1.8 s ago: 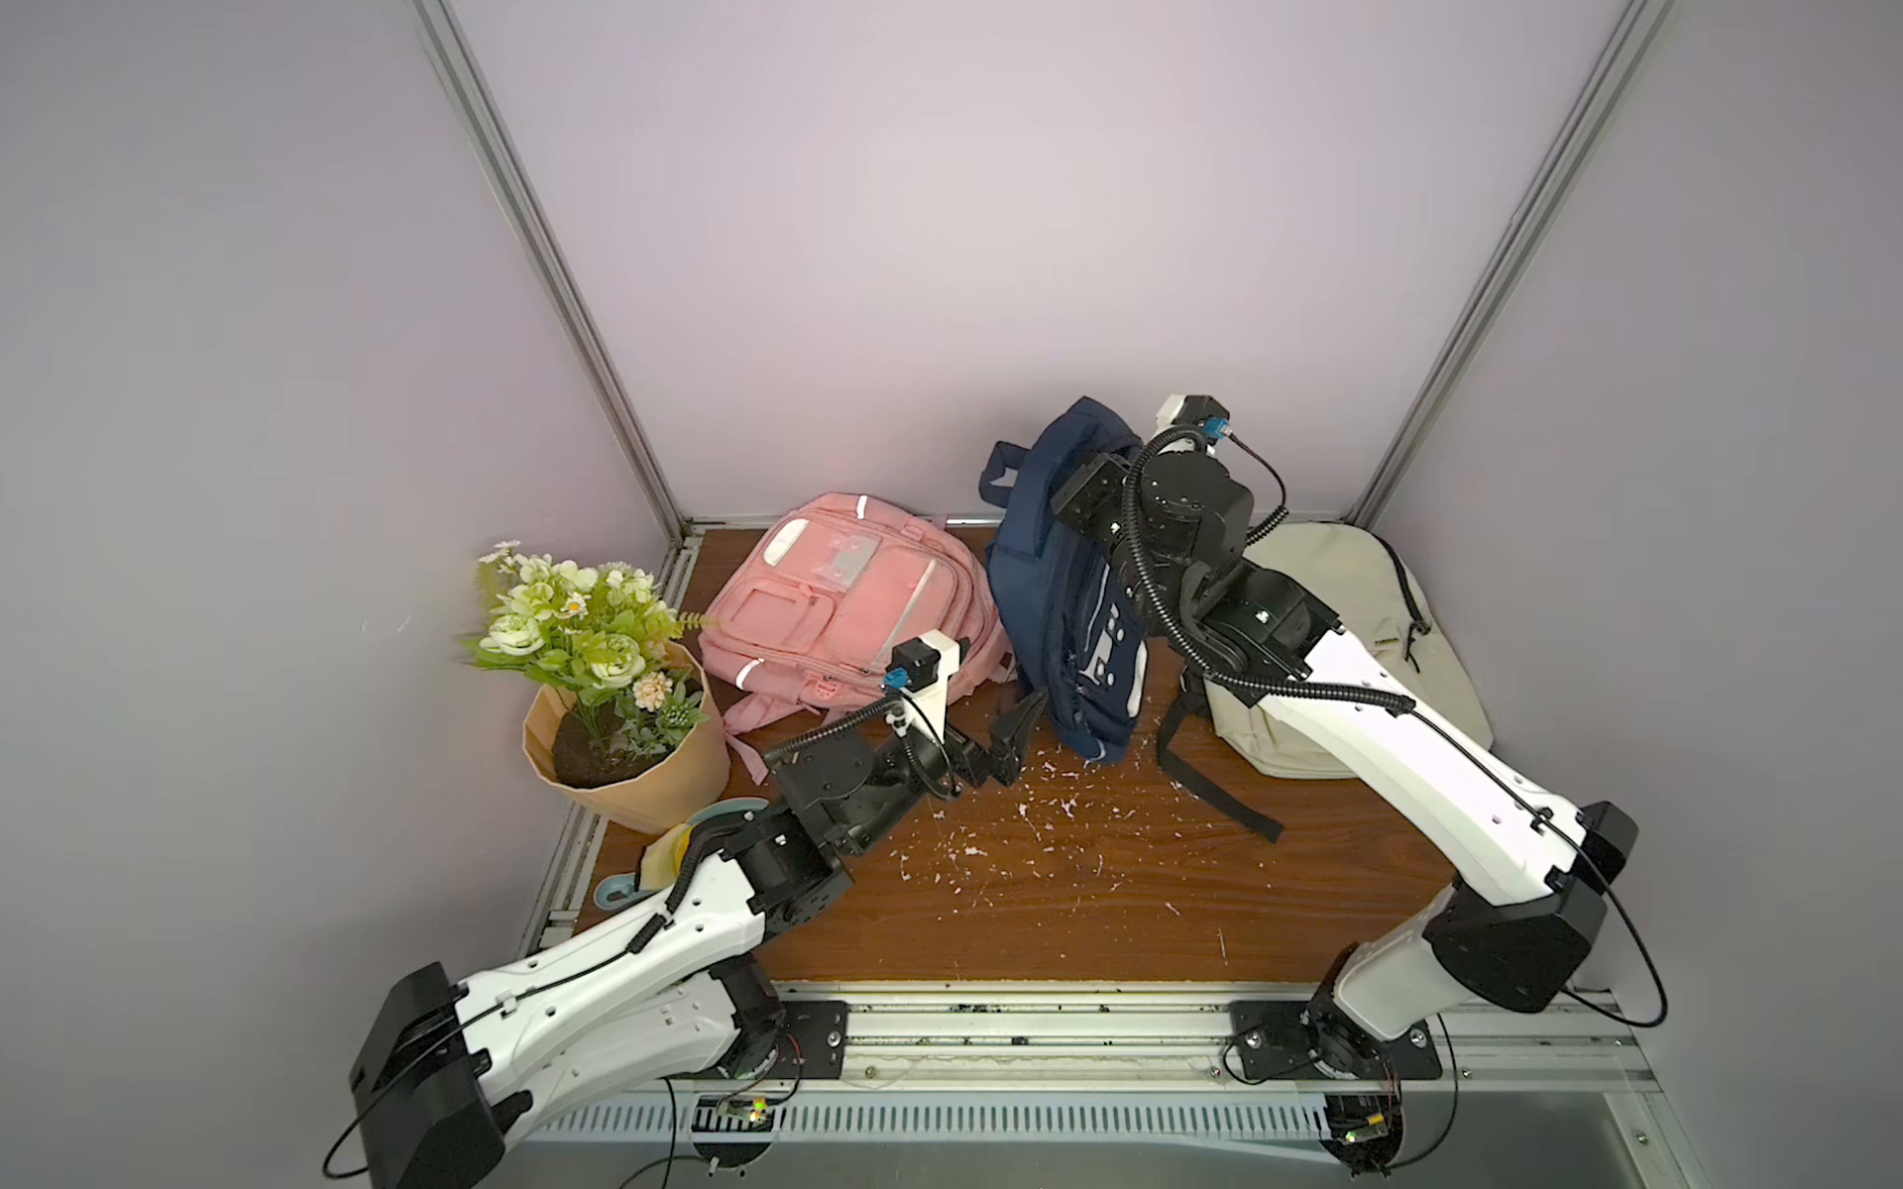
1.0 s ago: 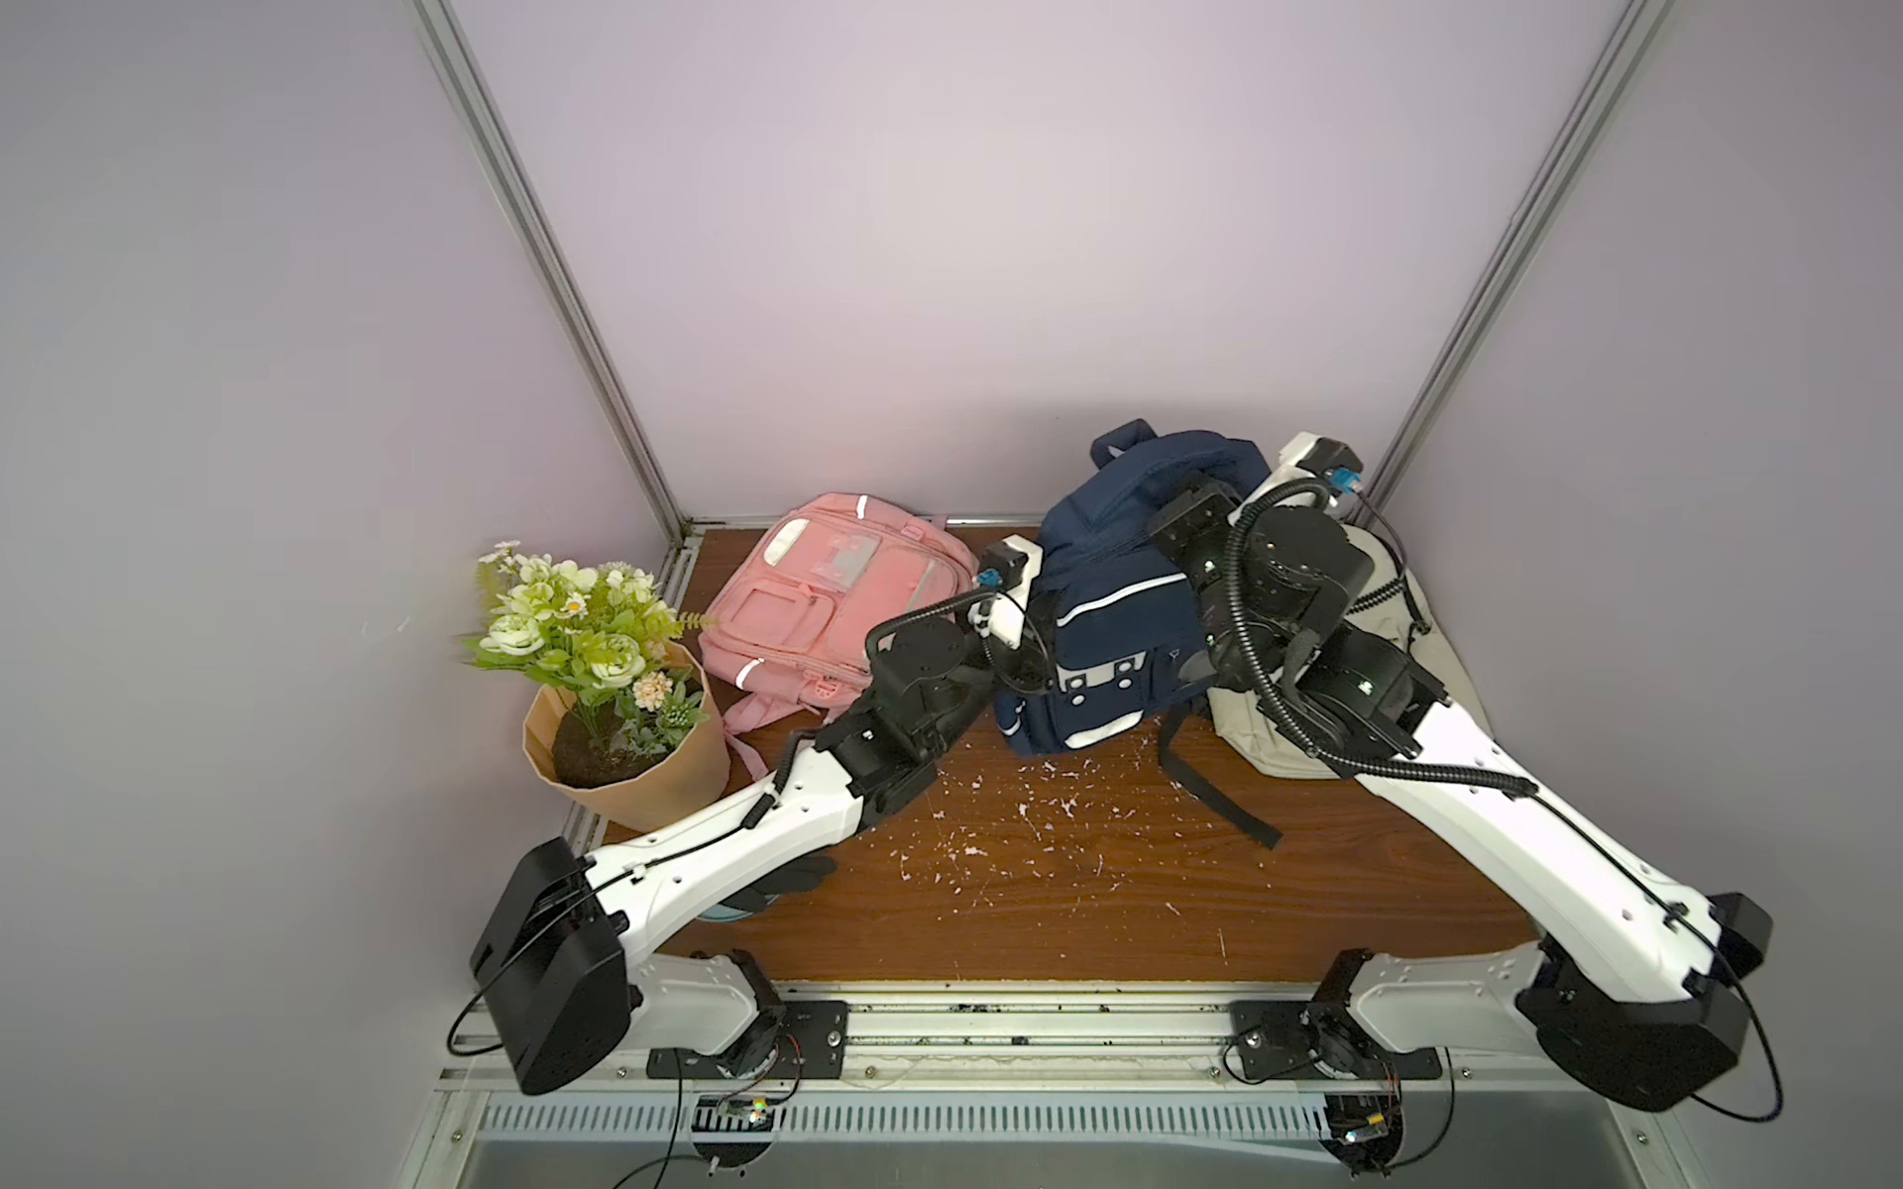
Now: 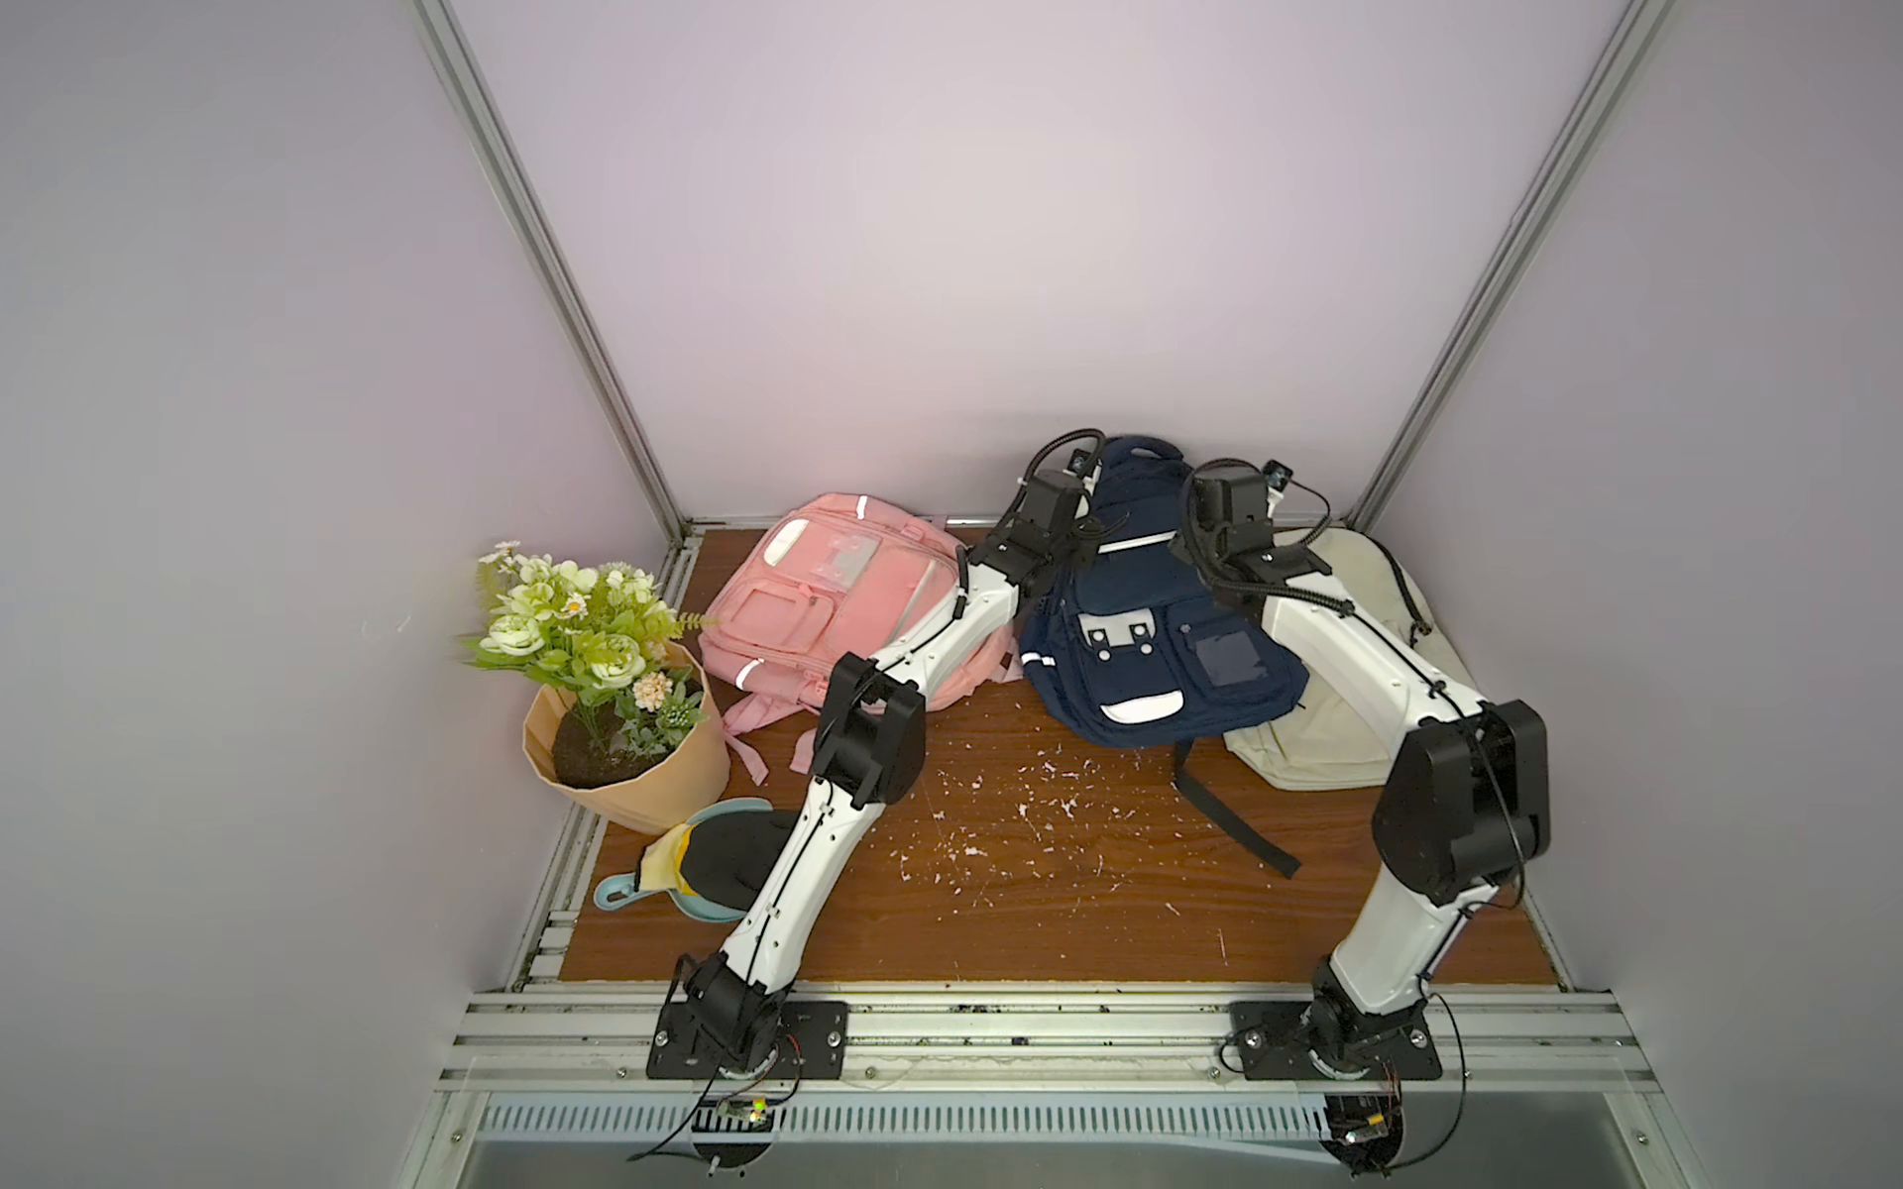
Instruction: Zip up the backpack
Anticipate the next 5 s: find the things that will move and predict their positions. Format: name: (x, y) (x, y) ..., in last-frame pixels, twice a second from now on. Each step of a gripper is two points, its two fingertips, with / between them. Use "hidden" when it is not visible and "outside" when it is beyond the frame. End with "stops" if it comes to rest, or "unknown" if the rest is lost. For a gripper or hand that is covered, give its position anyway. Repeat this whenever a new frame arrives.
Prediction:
navy blue backpack: (1154, 603) (1162, 612) (1161, 631) (1160, 642) (1160, 642) (1164, 642) (1175, 642) (1180, 642) (1180, 642) (1184, 628) (1189, 600)
pink backpack: (850, 609) (850, 609) (850, 609) (850, 609) (845, 609) (891, 633) (967, 678) (969, 693) (969, 693) (978, 684) (993, 669)
left gripper: (1091, 538)/(1094, 553) (1089, 551)/(1092, 566) (1072, 578)/(1073, 601) (1036, 605)/(1036, 631) (1007, 630)/(1009, 647) (1035, 687)/(1037, 699) (1090, 749)/(1085, 771) (993, 699)/(984, 743) (954, 736)/(947, 756) (957, 722)/(951, 736) (984, 693)/(978, 704)
right gripper: (1178, 541)/(1183, 556) (1245, 640)/(1251, 661) (1220, 669)/(1226, 696) (1197, 699)/(1203, 729) (1183, 702)/(1187, 734) (1180, 704)/(1181, 736) (1175, 716)/(1174, 746) (1085, 758)/(1097, 797) (1028, 795)/(1040, 826) (1029, 763)/(1036, 785) (1047, 696)/(1050, 713)

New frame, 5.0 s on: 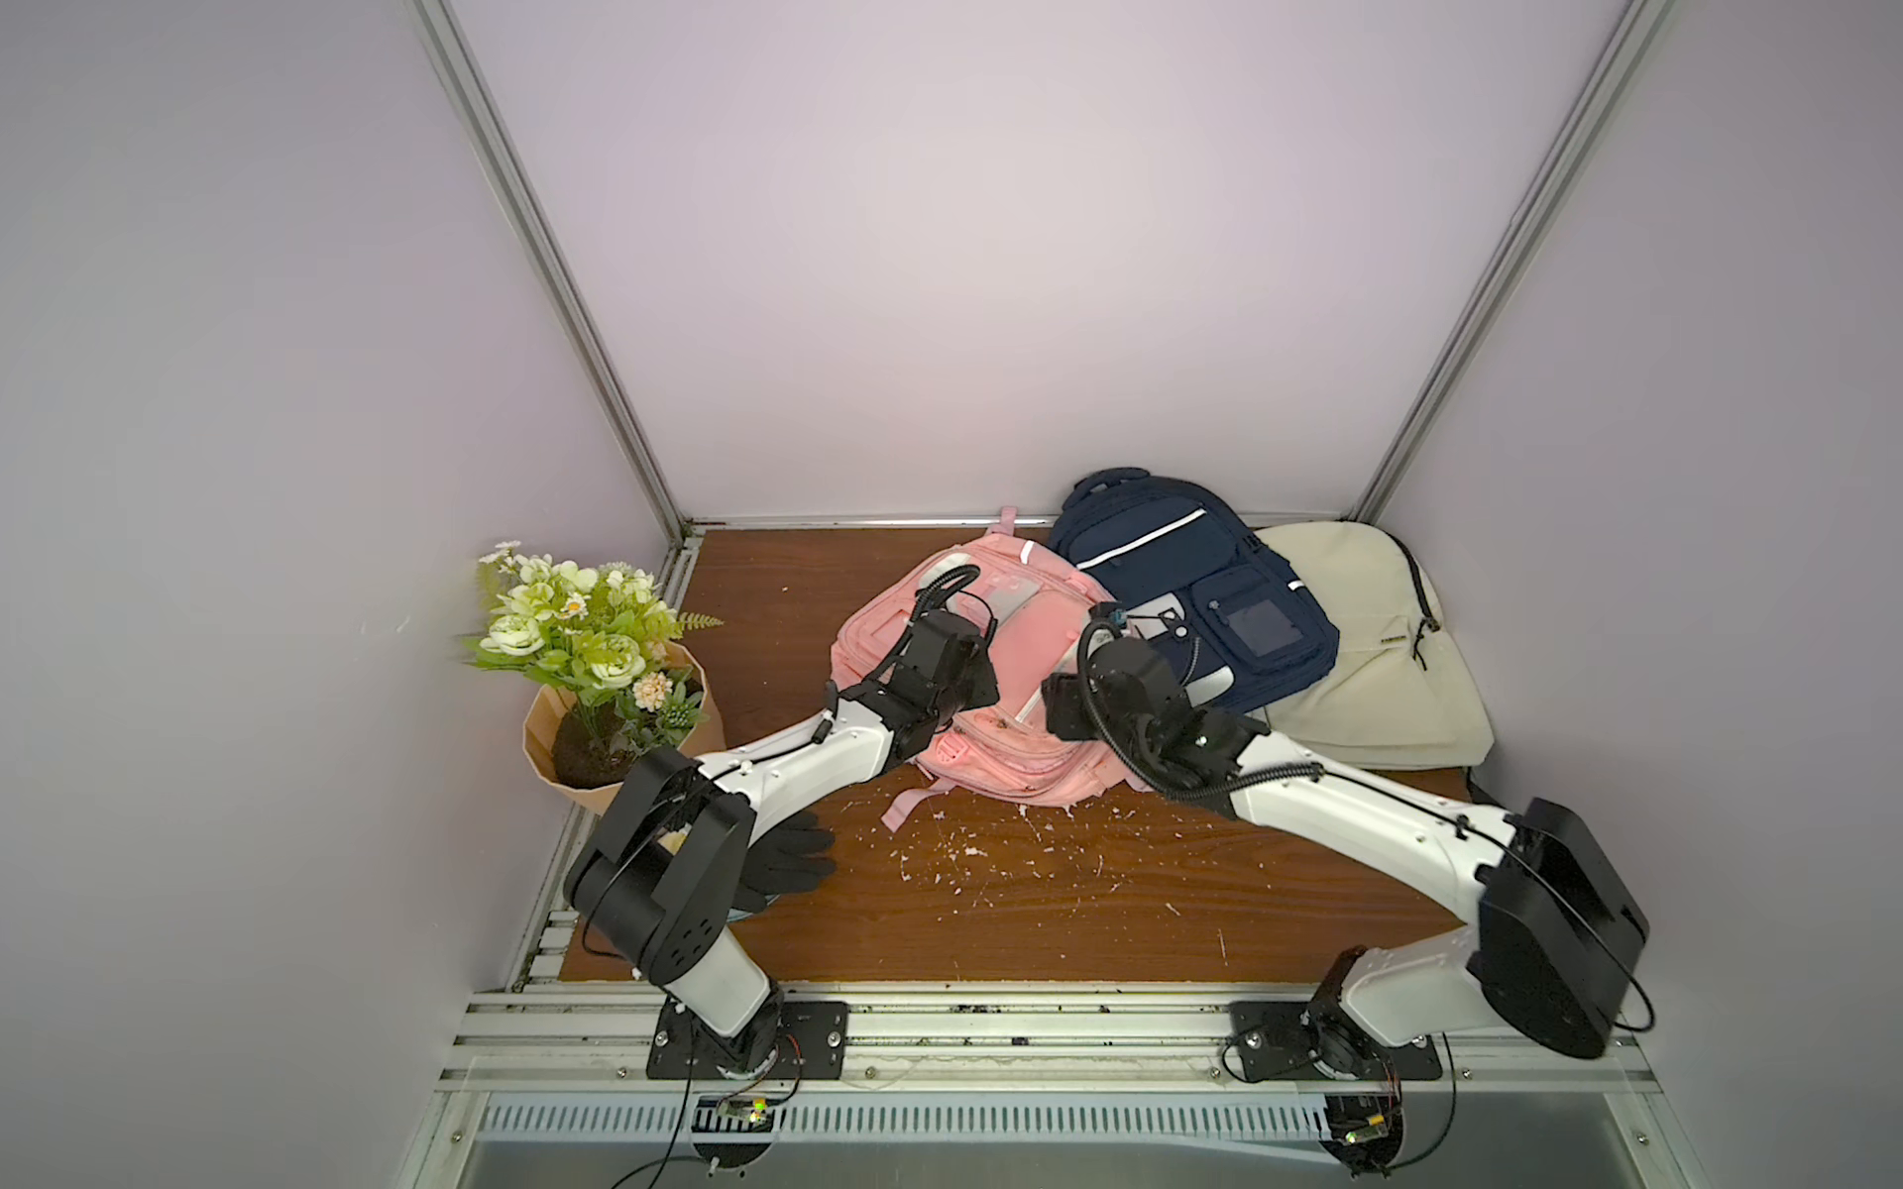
left gripper: (984, 693)/(978, 704) (984, 694)/(978, 706) (986, 696)/(980, 707) (992, 700)/(986, 712) (998, 704)/(992, 716) (997, 704)/(991, 716) (993, 704)/(987, 716) (988, 668)/(982, 680) (960, 645)/(955, 660) (940, 713)/(943, 746) (934, 734)/(931, 749)
right gripper: (1047, 696)/(1050, 713) (1013, 723)/(1016, 741) (993, 736)/(996, 754) (1003, 739)/(1003, 757) (1017, 750)/(1017, 767) (1034, 746)/(1035, 764) (1051, 738)/(1054, 756) (1067, 730)/(1070, 748) (981, 770)/(987, 797) stops

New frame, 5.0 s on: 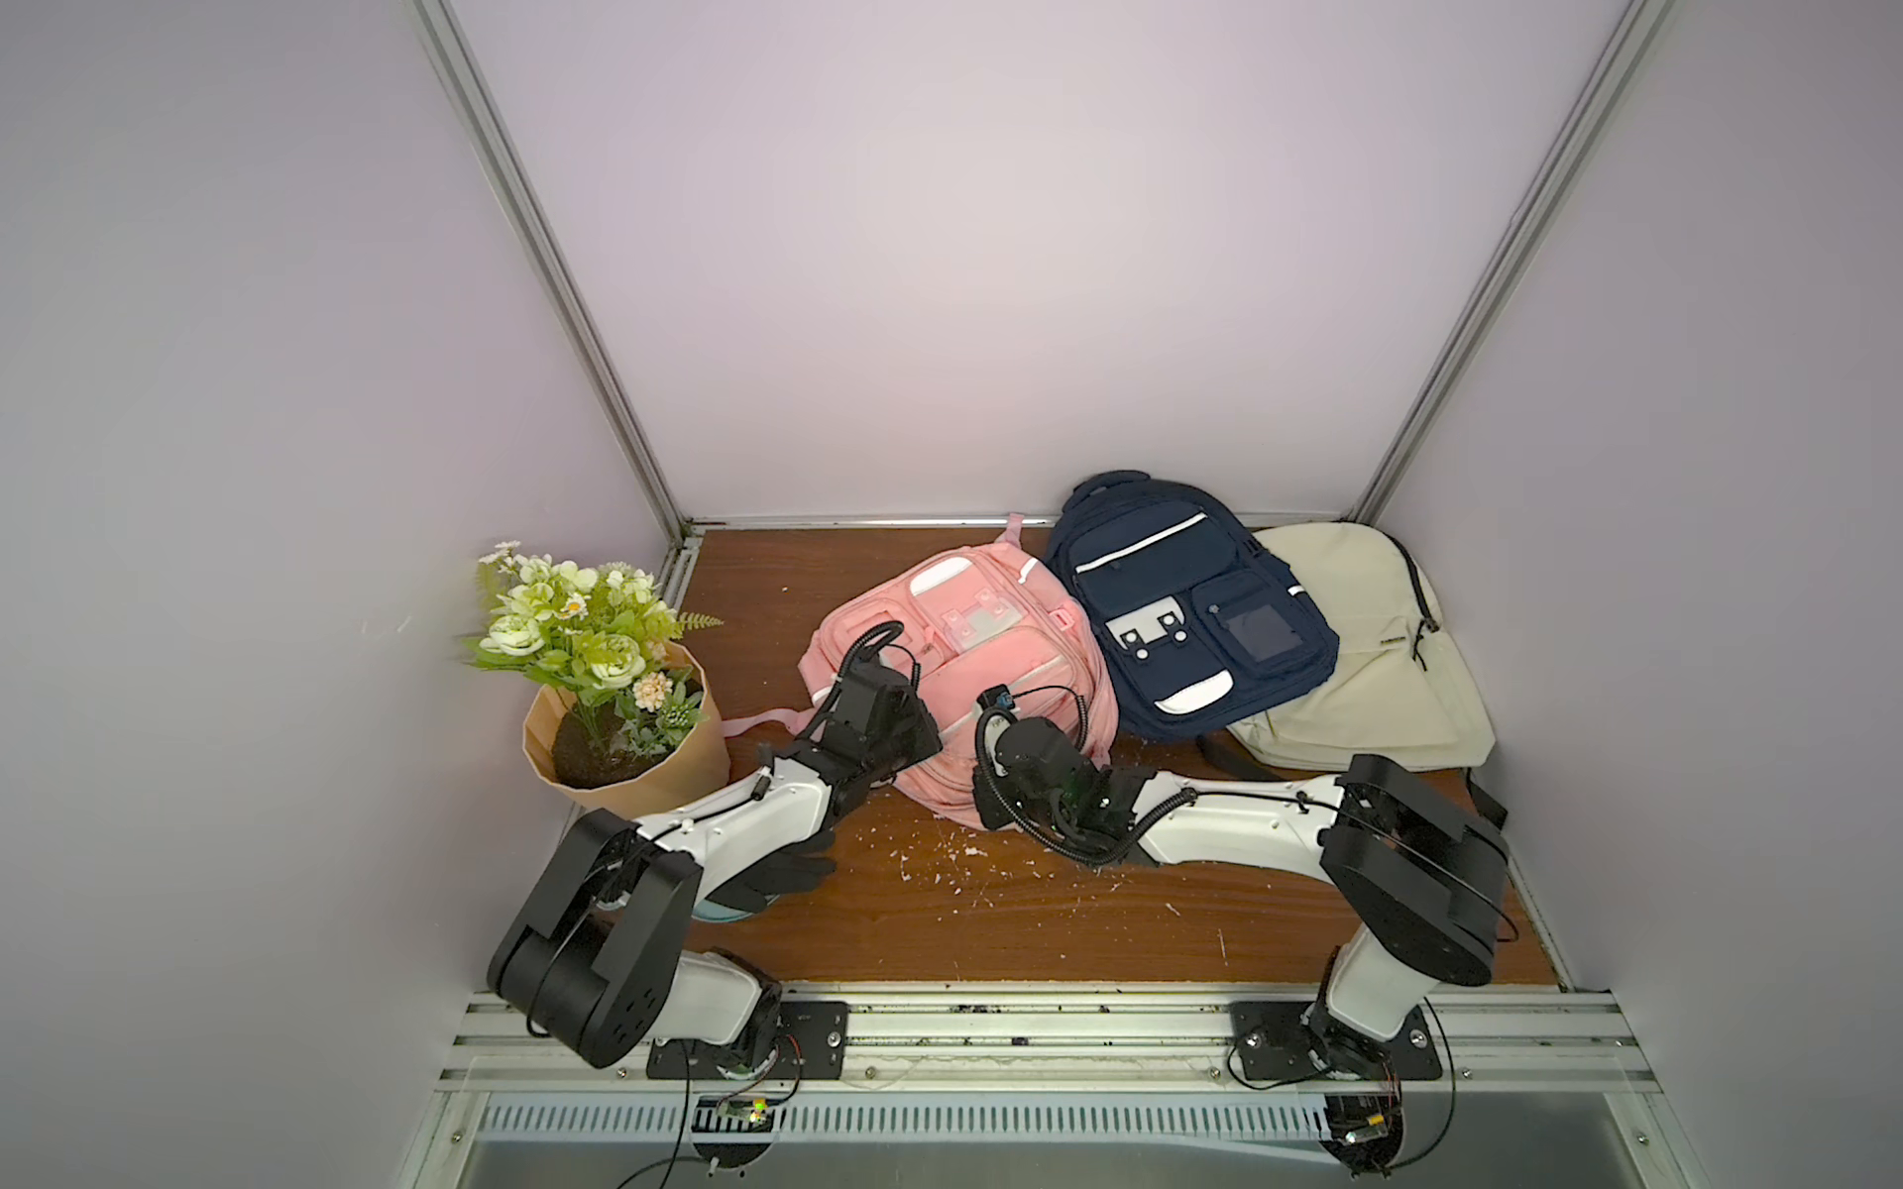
pink backpack: (960, 681) (958, 683) (956, 687) (942, 705) stops
left gripper: (934, 734)/(931, 749) (929, 734)/(924, 747) (916, 714)/(910, 726) (931, 709)/(926, 732) (965, 745)/(959, 763) (999, 782)/(993, 794) (994, 794)/(988, 804) (1007, 809)/(1001, 817) (1019, 806)/(1011, 816) (975, 729)/(958, 770) (900, 719)/(890, 739)
right gripper: (975, 779)/(978, 797) (1030, 734)/(1034, 752) (1036, 733)/(1039, 751) (1005, 757)/(1011, 775) (1007, 752)/(1013, 769) (1008, 746)/(1014, 764) (1037, 707)/(1043, 722) (1039, 684)/(1045, 699) (1081, 669)/(1089, 692) (1117, 688)/(1123, 718) (1083, 724)/(1086, 754)

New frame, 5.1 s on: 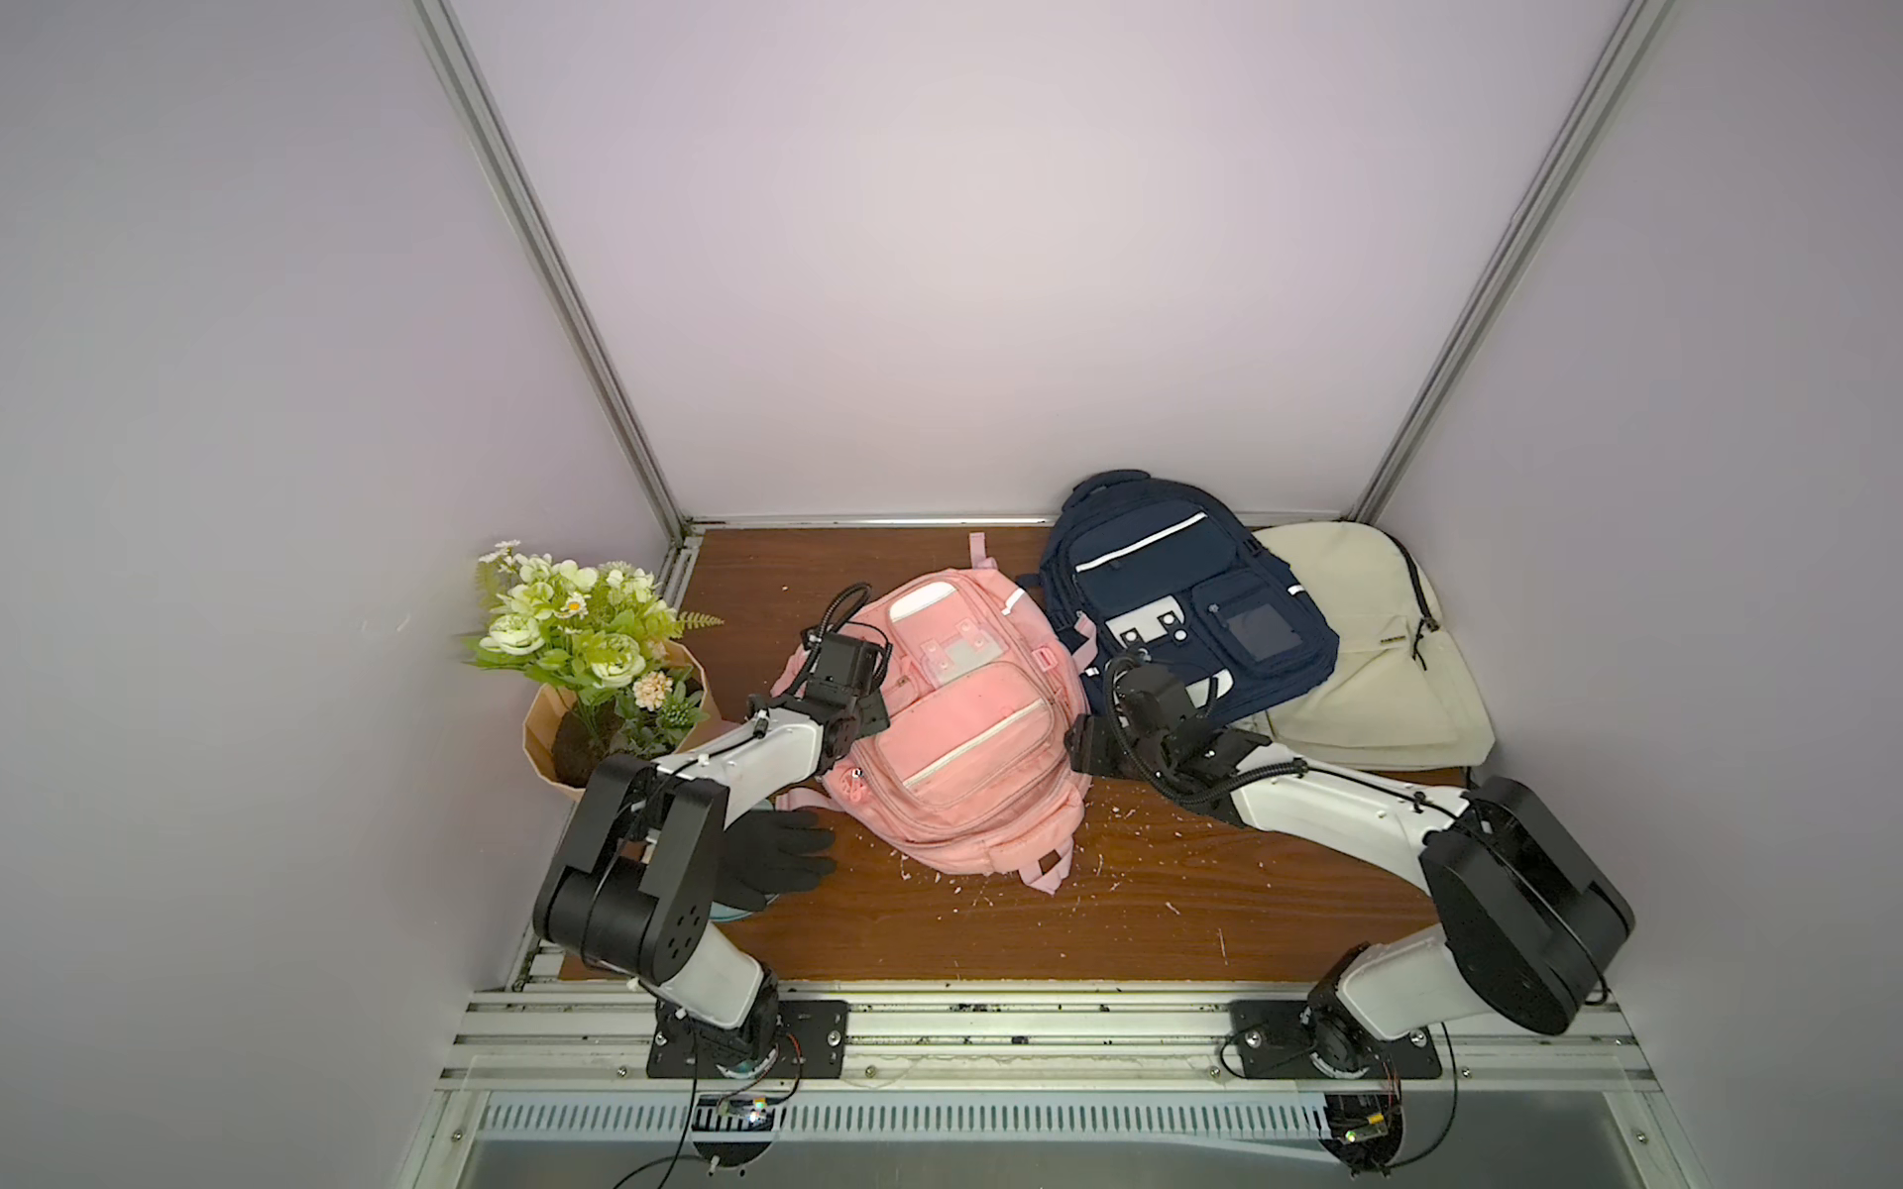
pink backpack: (940, 716) (942, 711) (986, 672) (1012, 696) (1020, 707) (1020, 707) (1020, 707) (1020, 707) (1018, 703) (1010, 687) (987, 681)
left gripper: (880, 716)/(871, 731) (872, 711)/(863, 723) (918, 718)/(911, 730) (942, 739)/(936, 751) (948, 743)/(943, 755) (946, 746)/(940, 758) (946, 746)/(940, 758) (948, 746)/(942, 758) (946, 726)/(940, 737) (931, 681)/(925, 693) (932, 722)/(927, 753)
right gripper: (1073, 734)/(1076, 764) (1066, 724)/(1068, 743) (1101, 624)/(1104, 640) (1050, 691)/(1057, 719) (975, 803)/(986, 833) (956, 804)/(963, 831) (952, 800)/(958, 824) (951, 806)/(957, 826) (967, 818)/(974, 836) (984, 820)/(990, 838) (954, 816)/(960, 836)

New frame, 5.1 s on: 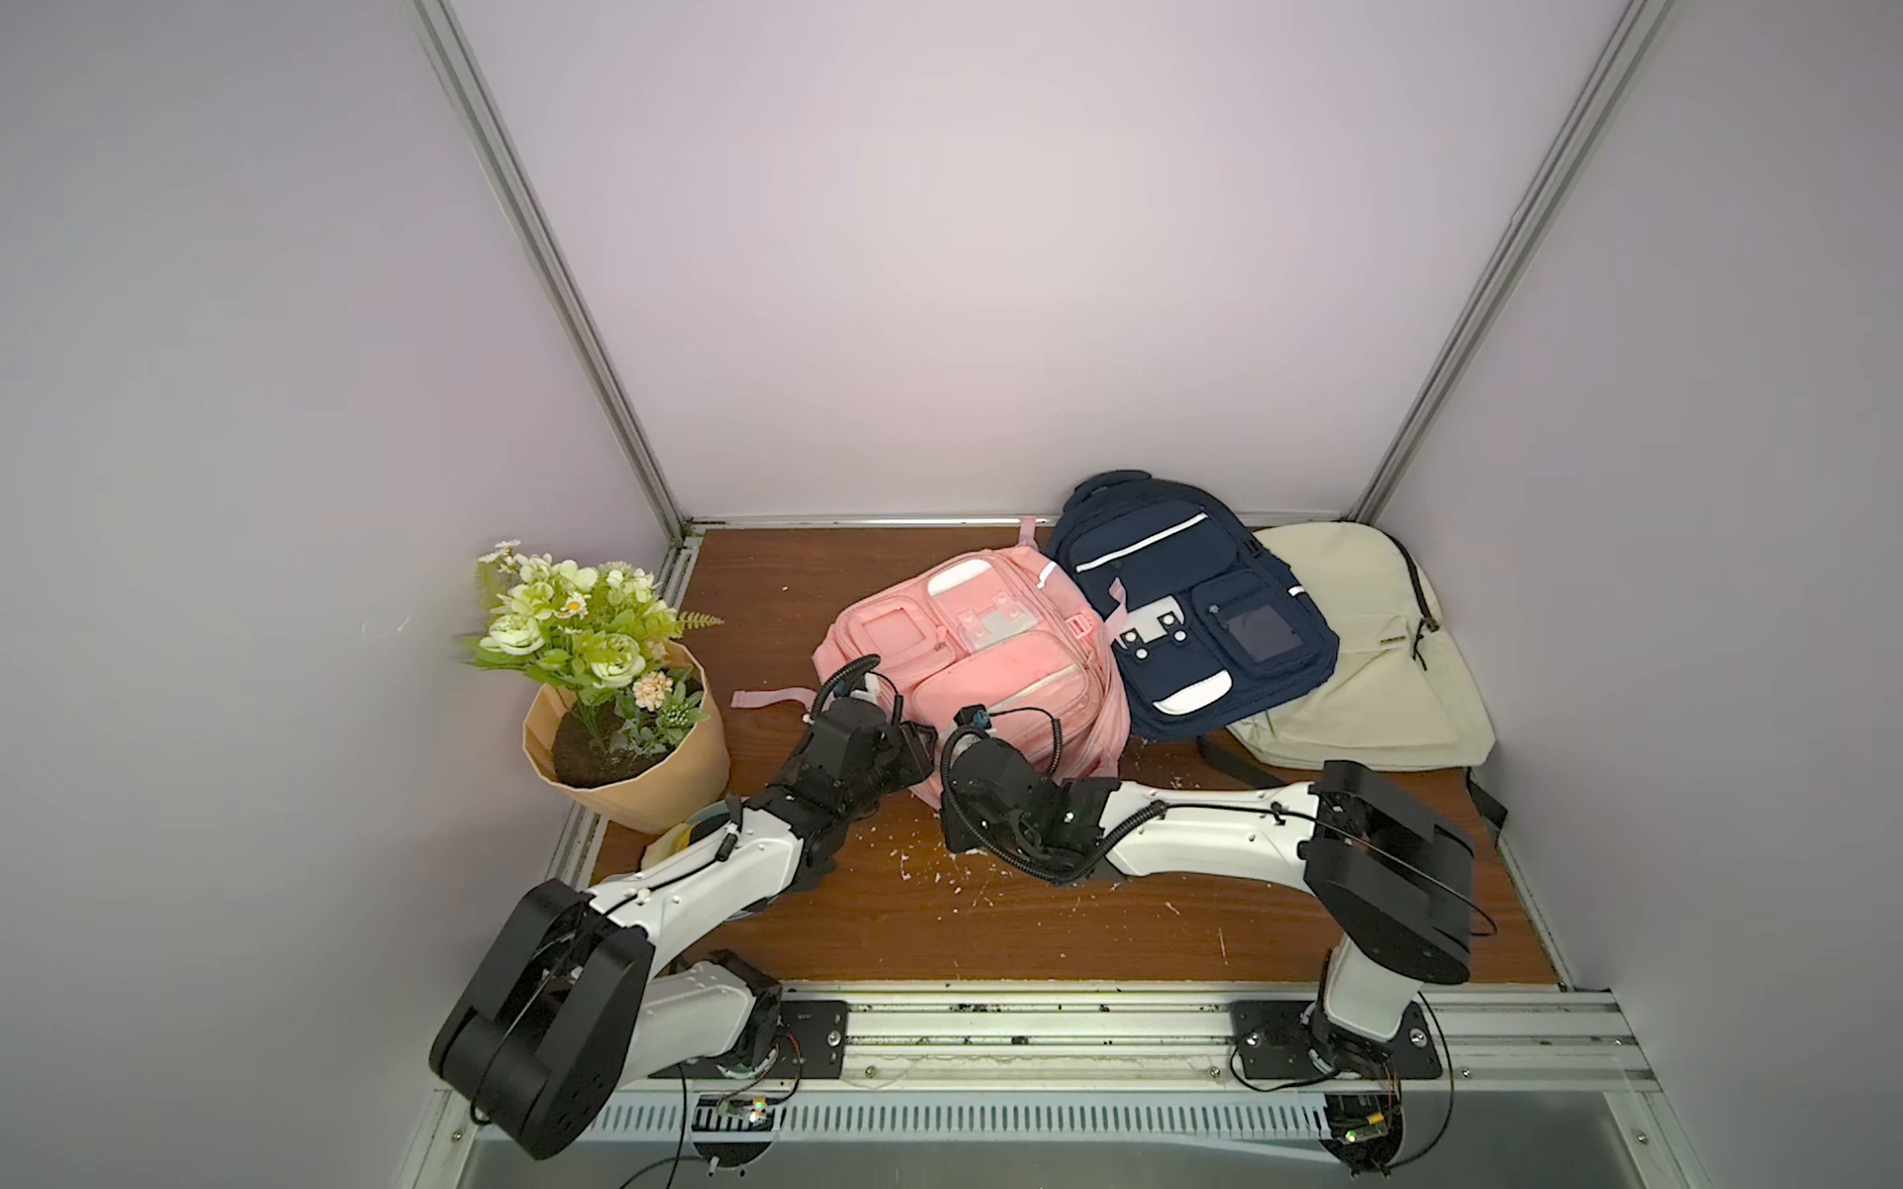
pink backpack: (981, 681) (981, 680) (975, 674) (959, 682) (946, 690) (946, 690) (942, 687) (933, 685) (930, 697) stops
left gripper: (934, 734)/(928, 770) (919, 745)/(915, 760) (914, 706)/(908, 722) (907, 728)/(901, 752) (898, 750)/(892, 778) (887, 768)/(881, 784) (886, 762)/(880, 774) (867, 743)/(861, 757) (868, 753)/(859, 773) (877, 768)/(870, 786) (887, 783)/(880, 799)
right gripper: (946, 814)/(951, 835) (950, 812)/(956, 833) (998, 790)/(1004, 808) (962, 802)/(968, 822) (934, 812)/(940, 833) (934, 814)/(940, 835) (947, 801)/(953, 821) (983, 770)/(989, 789) (976, 791)/(982, 812) (966, 804)/(972, 825) (957, 817)/(963, 837)

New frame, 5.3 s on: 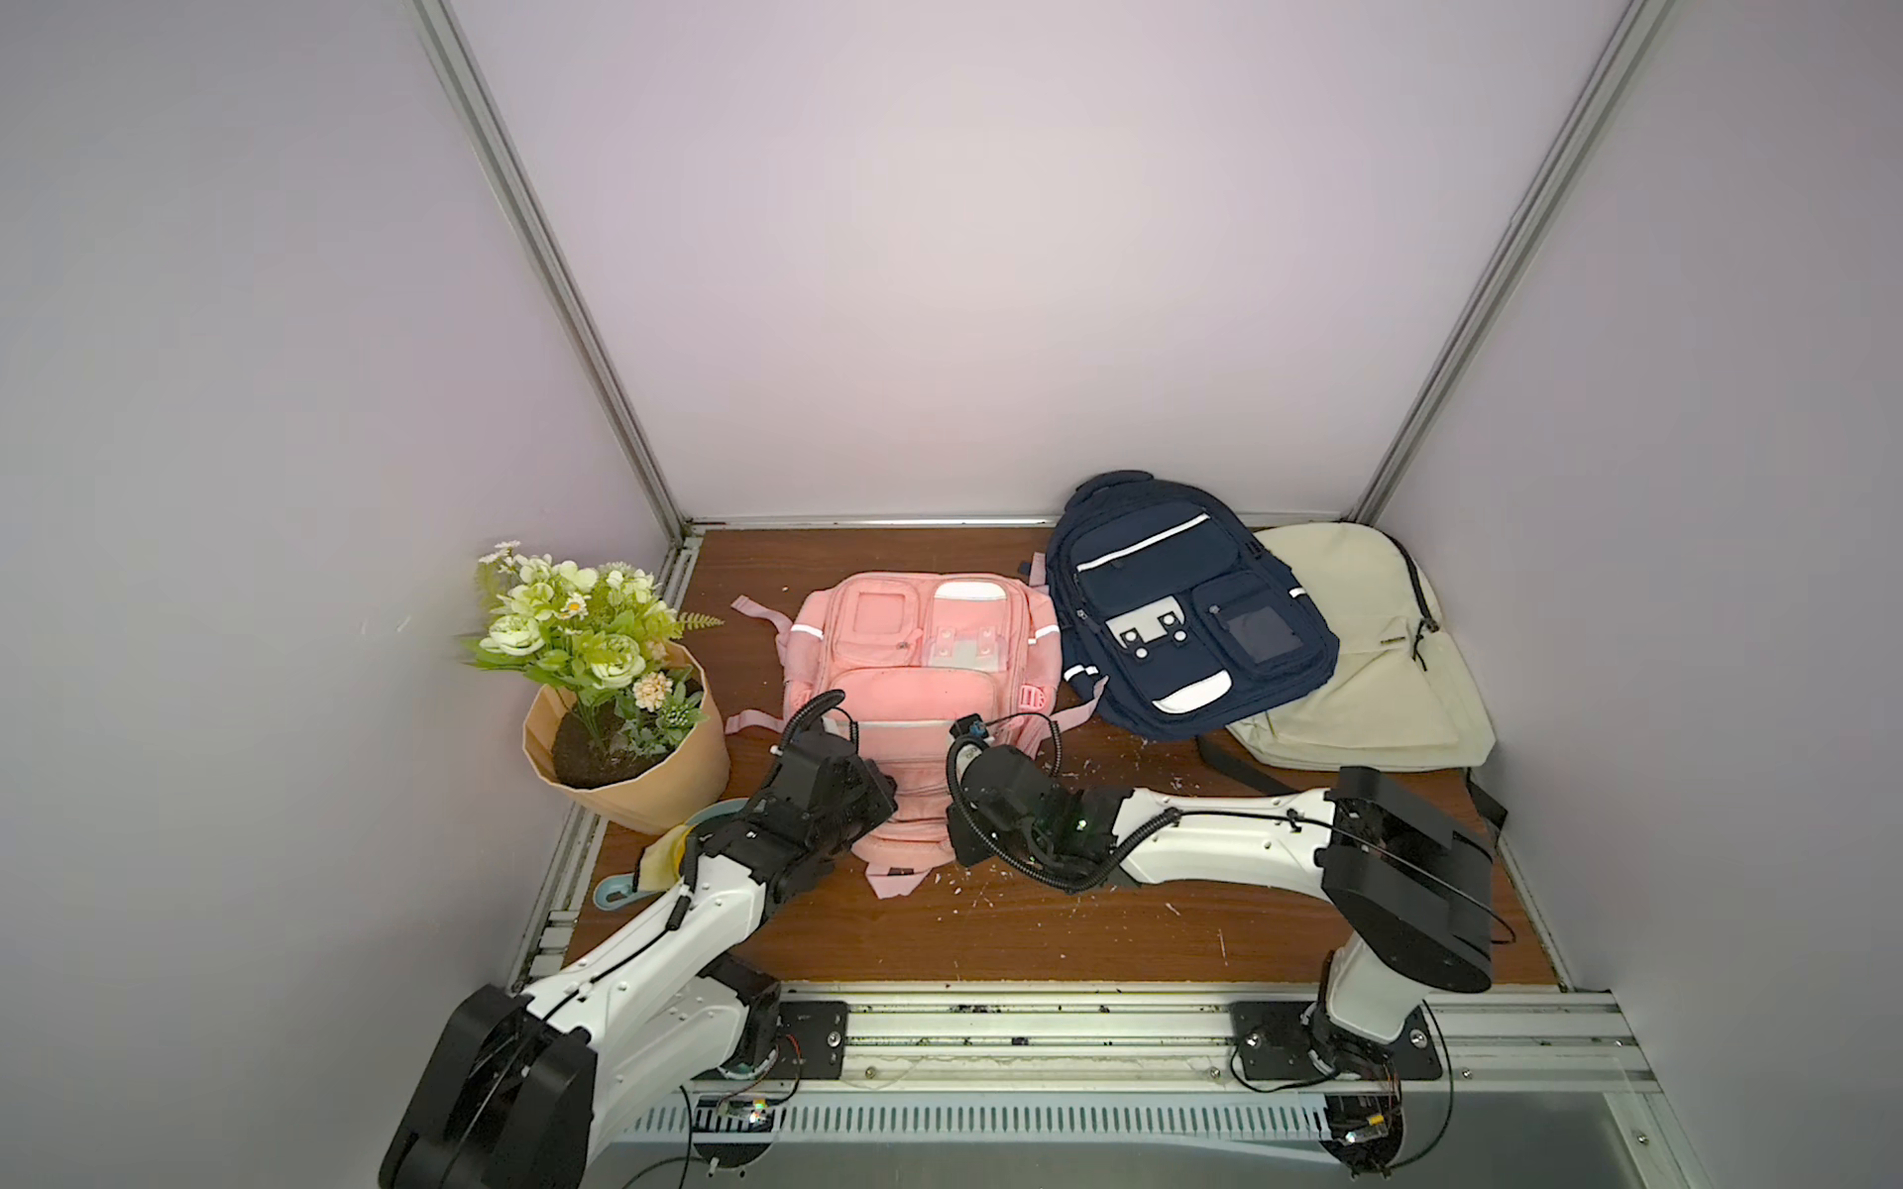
pink backpack: (919, 707) (914, 705) (908, 702) (907, 699) (907, 696) (907, 692) (906, 690) (920, 686) (959, 676) (999, 666) (1023, 660)
left gripper: (892, 791)/(886, 806) (879, 788)/(874, 803) (882, 778)/(876, 793) (886, 777)/(880, 793) (888, 778)/(883, 796) (881, 738)/(871, 761) (877, 728)/(866, 750) (885, 748)/(877, 763) (898, 723)/(891, 738) (911, 699)/(905, 713) (919, 684)/(913, 699)
right gripper: (951, 823)/(957, 844) (997, 779)/(1003, 797) (1015, 708)/(1020, 724) (1046, 666)/(1051, 687) (1081, 634)/(1087, 662) (1037, 692)/(1043, 721) (997, 740)/(1001, 765) (1012, 737)/(1015, 755) (1060, 729)/(1063, 747) (1107, 721)/(1110, 739) (1136, 716)/(1139, 734)

